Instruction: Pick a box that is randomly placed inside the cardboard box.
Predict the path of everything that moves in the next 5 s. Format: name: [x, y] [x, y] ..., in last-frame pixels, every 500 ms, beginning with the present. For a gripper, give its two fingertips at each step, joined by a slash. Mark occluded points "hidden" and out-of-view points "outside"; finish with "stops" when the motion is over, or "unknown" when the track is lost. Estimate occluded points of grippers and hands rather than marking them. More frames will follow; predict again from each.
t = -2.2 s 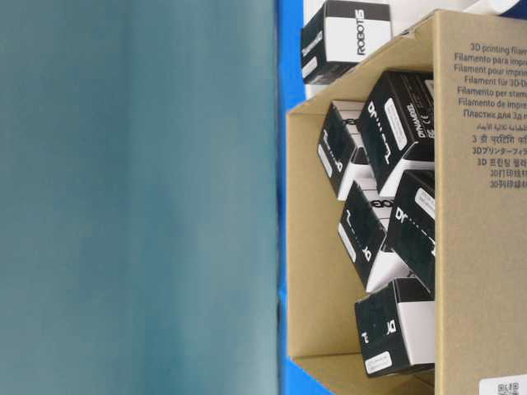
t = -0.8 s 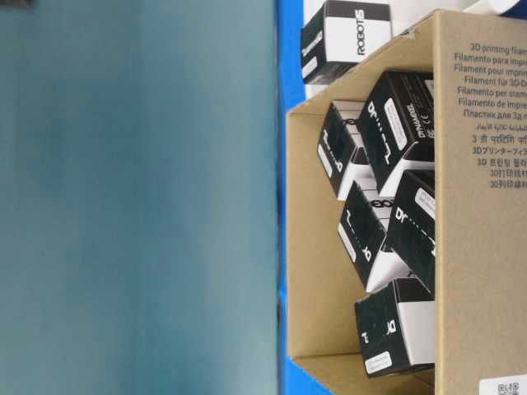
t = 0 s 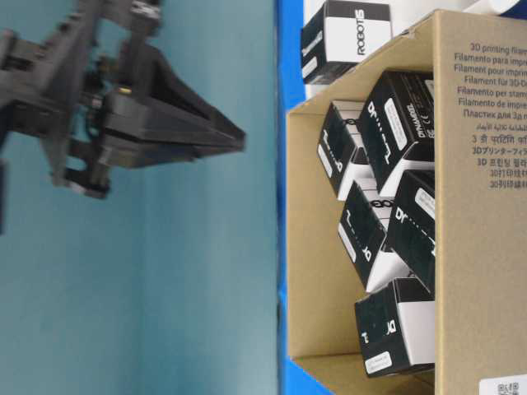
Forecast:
small black and white box: [352, 151] [352, 151] [352, 151] [352, 152] [350, 154] [341, 159] [332, 164] [158, 140] [127, 10] hidden hidden
black robot gripper: [245, 136]/[245, 147] [291, 134]/[287, 146] [329, 120]/[286, 186] [349, 122]/[313, 188] [363, 125]/[333, 191] [356, 135]/[320, 194] [349, 145]/[307, 197] [158, 127]/[119, 166] outside outside outside

